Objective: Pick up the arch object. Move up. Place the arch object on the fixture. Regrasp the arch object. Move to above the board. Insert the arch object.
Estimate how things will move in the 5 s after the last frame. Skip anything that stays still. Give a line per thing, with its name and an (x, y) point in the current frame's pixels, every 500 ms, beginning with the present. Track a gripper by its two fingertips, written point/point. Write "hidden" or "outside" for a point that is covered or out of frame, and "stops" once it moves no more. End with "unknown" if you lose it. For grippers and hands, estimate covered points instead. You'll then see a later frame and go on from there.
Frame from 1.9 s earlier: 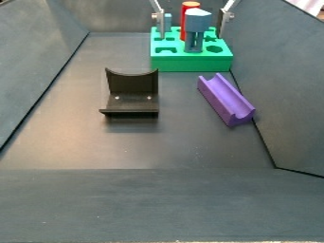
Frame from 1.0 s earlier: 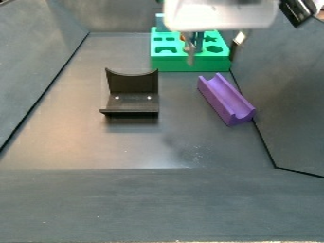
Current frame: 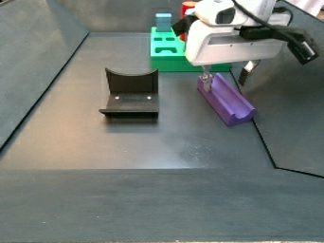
purple arch block: (226, 99) (226, 99) (231, 99) (231, 99) (231, 95) (234, 84) (239, 69) (247, 49) (255, 27) (235, 32) (216, 36)
gripper: (208, 89)/(238, 84) (204, 92)/(231, 87) (210, 93)/(222, 90) (211, 93)/(223, 91) (210, 90)/(222, 88) (212, 79)/(224, 77) (214, 64)/(227, 63) (218, 45)/(232, 43) (223, 23)/(238, 22) (215, 26)/(233, 25) (198, 31)/(215, 31)

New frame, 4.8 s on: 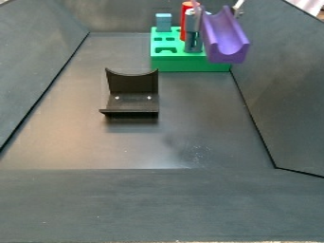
purple arch block: (224, 35) (205, 38) (187, 36) (170, 30) (156, 28) (144, 29) (134, 35) (135, 63) (132, 74) stops
gripper: (204, 29)/(222, 29) (188, 33)/(206, 33) (172, 29)/(190, 29) (159, 20)/(177, 21) (146, 16)/(164, 17) (135, 14)/(153, 13) (125, 18)/(143, 18) (127, 45)/(143, 45) (117, 57)/(152, 56) (112, 31)/(150, 31) (106, 3)/(148, 4)

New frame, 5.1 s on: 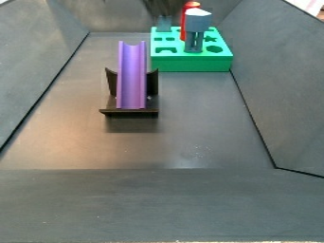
purple arch block: (132, 76) (132, 76) (132, 76) (132, 76) (132, 76) (132, 76) (132, 76) (132, 76) (132, 76) (132, 71) (134, 55)
gripper: outside outside outside outside outside outside outside (106, 11)/(148, 8) (110, 42)/(148, 39) (123, 59)/(139, 58) (126, 39)/(144, 38)

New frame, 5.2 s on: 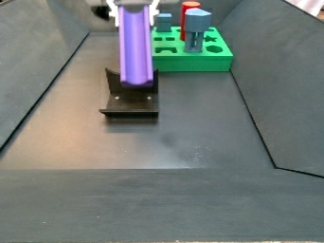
purple arch block: (135, 46) (139, 18) (142, 2) hidden hidden hidden hidden (170, 0) (161, 5) (166, 17) (168, 22)
gripper: (127, 28)/(145, 28) outside outside outside outside outside outside outside outside (157, 3)/(172, 3) (159, 17)/(173, 17)

